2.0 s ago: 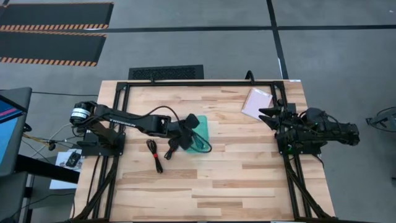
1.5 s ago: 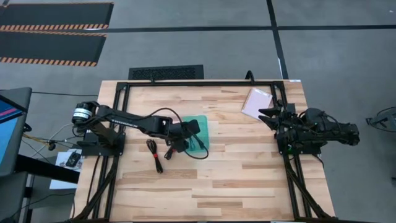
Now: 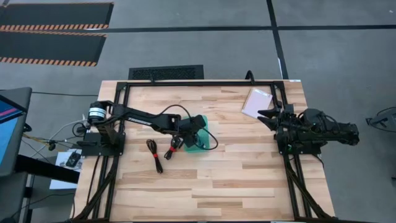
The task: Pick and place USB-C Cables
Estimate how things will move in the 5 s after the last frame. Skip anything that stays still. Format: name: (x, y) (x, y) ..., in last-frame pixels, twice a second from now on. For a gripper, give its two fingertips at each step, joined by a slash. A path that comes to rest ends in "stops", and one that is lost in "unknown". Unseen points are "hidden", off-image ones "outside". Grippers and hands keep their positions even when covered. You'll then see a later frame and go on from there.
robot's left gripper: (197, 130)/(197, 130) (196, 131)/(195, 132) (197, 128)/(194, 130) (200, 118)/(196, 124) (177, 119)/(174, 127) (160, 134)/(160, 142) (160, 143)/(162, 150) (160, 141)/(162, 148) (157, 139)/(158, 147) (153, 137)/(154, 145) (151, 136)/(152, 143)
robot's right gripper: (257, 117)/(257, 112) (257, 118)/(257, 112) (257, 118)/(257, 112) (257, 118)/(257, 112) (257, 118)/(257, 112) (256, 119)/(256, 114) (255, 117)/(256, 113) (237, 123)/(239, 119) (209, 135)/(210, 129) (179, 148)/(179, 140) (168, 162)/(165, 150)

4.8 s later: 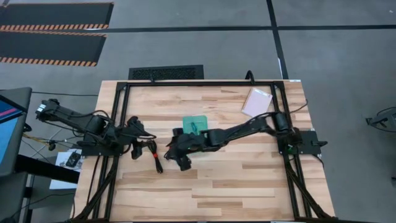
short black cable with red tie: (172, 148) hidden hidden hidden hidden hidden (207, 128) (191, 141) (189, 142) stops
robot's left gripper: (151, 136)/(152, 143) (151, 136)/(152, 143) (150, 134)/(152, 142) (150, 134)/(152, 141) (148, 126)/(150, 133) (149, 117)/(150, 126) (166, 121)/(167, 130) (183, 127)/(182, 141) (187, 134)/(184, 148) (186, 135)/(183, 149) (187, 131)/(184, 144)
robot's right gripper: (169, 158)/(167, 147) (166, 163)/(163, 152) (170, 156)/(168, 146) (168, 151)/(168, 150) (168, 133)/(167, 133) (196, 108)/(196, 107) (202, 125)/(202, 124) (186, 137)/(186, 136) (181, 140)/(181, 138) (182, 136)/(182, 135) (182, 137)/(182, 135)

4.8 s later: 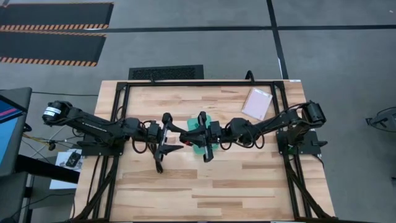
short black cable with red tie: (187, 141) (187, 141) (187, 139) (187, 137) (187, 134) (187, 133) (188, 133) (188, 131) (188, 125) (188, 121) (191, 123)
robot's left gripper: (186, 132)/(184, 146) (188, 132)/(186, 143) (192, 133)/(191, 143) (191, 139)/(191, 140) (192, 135)/(192, 137) (192, 133)/(192, 135) (192, 134)/(192, 136) (192, 133)/(192, 134) (192, 127)/(192, 128) (190, 121)/(190, 123) (189, 117)/(189, 118)
robot's right gripper: (182, 137)/(182, 135) (183, 136)/(182, 135) (182, 137)/(182, 135) (182, 137)/(182, 135) (190, 127)/(190, 121) (219, 123)/(223, 119) (218, 139)/(221, 136) (212, 143)/(215, 139) (217, 138)/(219, 135) (219, 139)/(221, 135) (230, 135)/(231, 130)

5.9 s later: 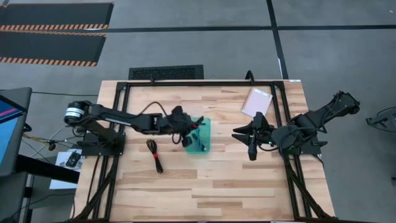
short black cable with red tie: (196, 125) (199, 134) (197, 140) (196, 138) (195, 135) (193, 132) (195, 130) (197, 129) (198, 129) (199, 130) (202, 131)
robot's left gripper: (195, 124)/(196, 126) (201, 133)/(201, 135) (199, 135)/(198, 136) (196, 127)/(194, 129) (196, 113)/(196, 114) (195, 115)/(196, 117) (192, 117)/(193, 118) (194, 124)/(195, 125) (198, 131)/(199, 132) (198, 132)/(201, 134) (197, 131)/(203, 134)

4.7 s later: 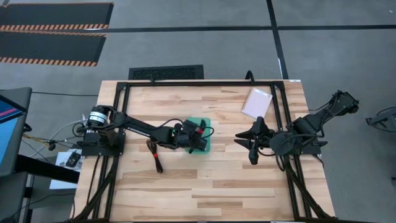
robot's left gripper: (198, 132)/(201, 134) (200, 131)/(206, 136) (198, 125)/(203, 132) (163, 128)/(167, 137) (156, 151)/(158, 160) (154, 158)/(154, 167) (153, 159)/(153, 169) stops
robot's right gripper: (234, 140)/(236, 136) (234, 140)/(236, 136) (235, 141)/(237, 136) (237, 138)/(238, 133) (235, 139)/(236, 134) (224, 142)/(227, 133) (213, 142)/(215, 132) (212, 138)/(214, 129) stops

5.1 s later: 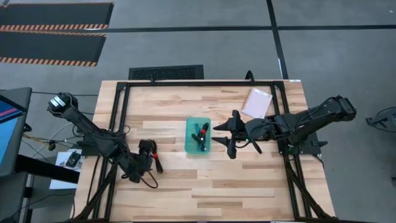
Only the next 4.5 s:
long black cable with red tie: (155, 155) (155, 155) (155, 158) (155, 160) (157, 163) (161, 159) (164, 145) (167, 131) (175, 122) (185, 118)
robot's left gripper: (155, 159)/(152, 169) (158, 158)/(154, 167) (158, 157)/(155, 166) (159, 159)/(156, 167) (158, 163)/(157, 165) (164, 160)/(164, 161) (165, 143)/(165, 144) (167, 125)/(167, 126) (177, 116)/(178, 117) (188, 118)/(189, 119)
robot's right gripper: (211, 138)/(213, 128) (211, 138)/(214, 128) (212, 138)/(214, 129) (212, 139)/(214, 129) (212, 139)/(214, 129) (213, 135)/(215, 126) (225, 124)/(226, 114) (215, 130)/(216, 120) (208, 129)/(209, 118) (224, 126)/(225, 115)

